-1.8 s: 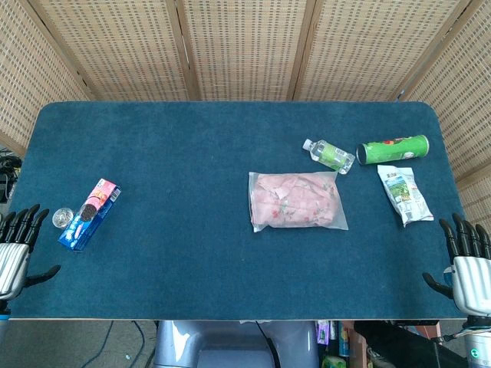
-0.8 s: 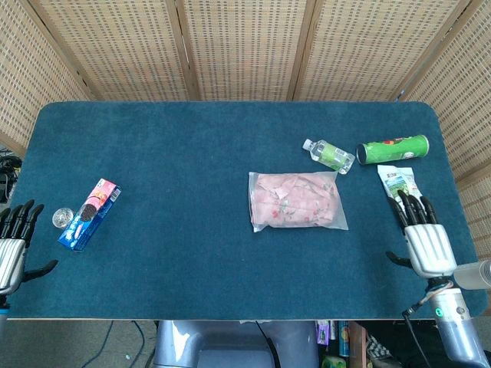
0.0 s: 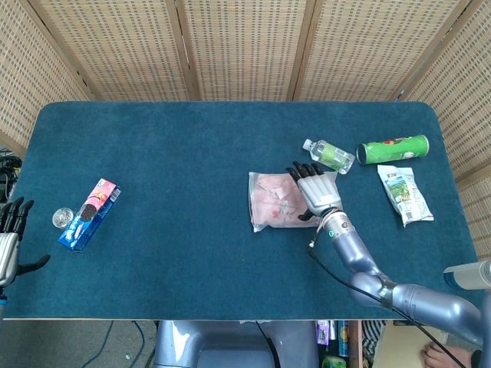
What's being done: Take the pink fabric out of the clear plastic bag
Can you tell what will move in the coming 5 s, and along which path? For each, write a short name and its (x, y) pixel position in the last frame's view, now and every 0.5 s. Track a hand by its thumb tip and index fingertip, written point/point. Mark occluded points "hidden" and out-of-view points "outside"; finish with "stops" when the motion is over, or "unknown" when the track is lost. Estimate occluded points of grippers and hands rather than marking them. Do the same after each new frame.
pink floral fabric: (295, 200) (295, 201) (295, 203) (281, 206) (255, 207) (233, 201) (225, 199) stops
clear plastic bag: (296, 201) (296, 201) (297, 202) (283, 205) (257, 205) (235, 200) (226, 198) stops
left robot hand: (49, 256)/(33, 201) (49, 256)/(34, 200) (50, 255)/(34, 200) (62, 244)/(50, 188) (108, 214)/(110, 167) (155, 203)/(163, 164) (178, 203)/(188, 169) (188, 207)/(198, 171) (191, 206)/(201, 170) (193, 206)/(203, 170) (199, 211)/(210, 174)
right robot hand: (299, 217)/(287, 169) (300, 220)/(287, 174) (301, 217)/(292, 185) (291, 215)/(283, 189) (269, 215)/(258, 186) (246, 210)/(238, 181) (238, 209)/(231, 179) (236, 211)/(229, 180) stops

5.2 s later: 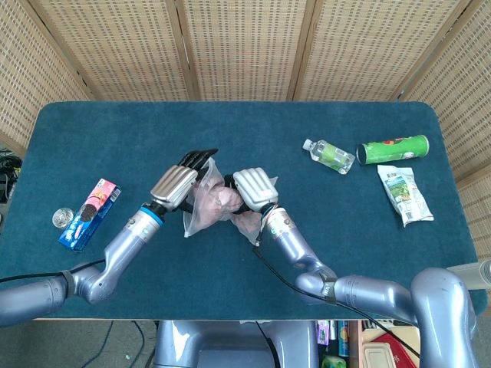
pink floral fabric: (224, 203) (225, 202) (227, 199) (228, 199) stops
left robot hand: (203, 212)/(213, 176) (204, 208)/(212, 176) (205, 205)/(212, 176) (208, 202)/(215, 172) (213, 199)/(220, 167) (213, 200)/(221, 169) (214, 202)/(222, 169) (214, 202)/(222, 170) (213, 202)/(220, 170) stops
right robot hand: (234, 212)/(226, 181) (235, 212)/(227, 179) (252, 212)/(240, 170) (300, 210)/(284, 166) (334, 210)/(314, 194) (307, 238)/(287, 244) (278, 242)/(262, 249) (266, 236)/(251, 239) (256, 235)/(242, 239) (245, 237)/(231, 242) (240, 228)/(227, 232)

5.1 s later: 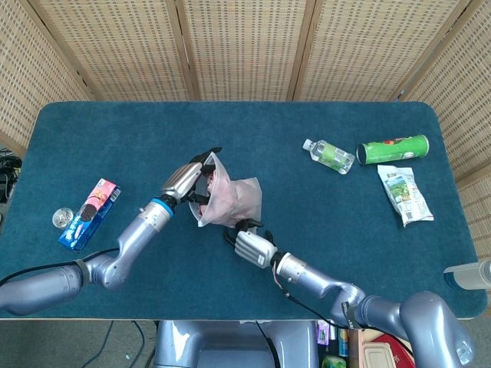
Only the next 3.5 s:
pink floral fabric: (230, 199) (235, 201) (232, 199) (199, 173) (95, 138) (118, 162) (140, 168) (144, 169)
clear plastic bag: (227, 196) (232, 200) (233, 198) (270, 189) (313, 161) (326, 151) (308, 171) (304, 175)
left robot hand: (211, 201)/(216, 169) (211, 203)/(213, 173) (204, 198)/(209, 166) (163, 173)/(170, 138) (83, 138)/(81, 115) (95, 162)/(80, 107) (79, 182)/(59, 122) (59, 227)/(33, 170)
right robot hand: (239, 226)/(226, 231) (246, 222)/(239, 224) (256, 218)/(249, 220) (298, 203)/(291, 205) (338, 188)/(329, 189) (339, 178)/(331, 179) (335, 205)/(324, 182) (373, 237)/(367, 191)

